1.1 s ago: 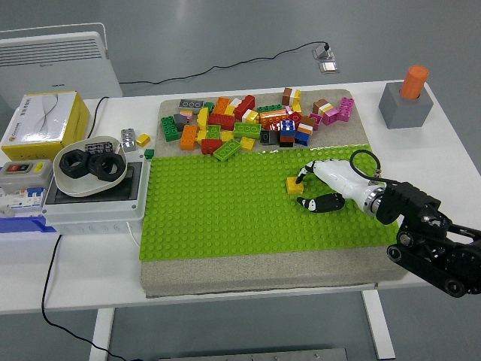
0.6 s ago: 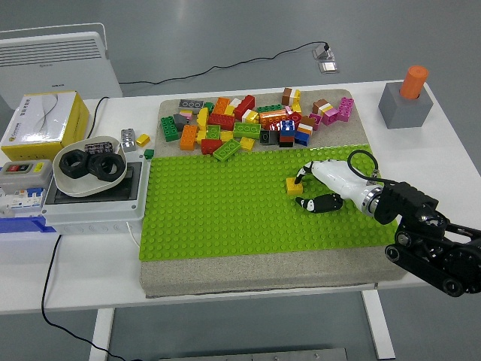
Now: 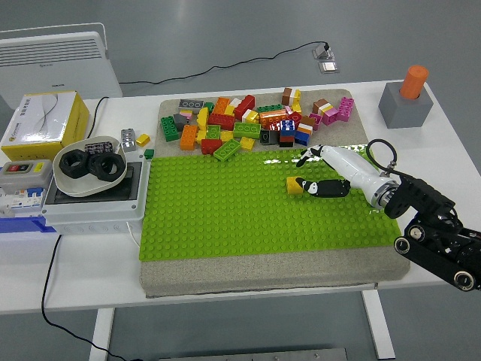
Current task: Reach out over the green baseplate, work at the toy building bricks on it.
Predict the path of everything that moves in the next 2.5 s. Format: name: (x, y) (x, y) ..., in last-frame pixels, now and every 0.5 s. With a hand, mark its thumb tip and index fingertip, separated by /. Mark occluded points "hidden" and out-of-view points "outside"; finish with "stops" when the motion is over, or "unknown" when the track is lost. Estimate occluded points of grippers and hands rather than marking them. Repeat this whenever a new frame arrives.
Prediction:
white and black robot hand: (297, 180)/(298, 165) (337, 166)/(338, 150) (394, 202)/(386, 176) (388, 208)/(380, 182) (381, 212)/(375, 187) (379, 211)/(374, 187)

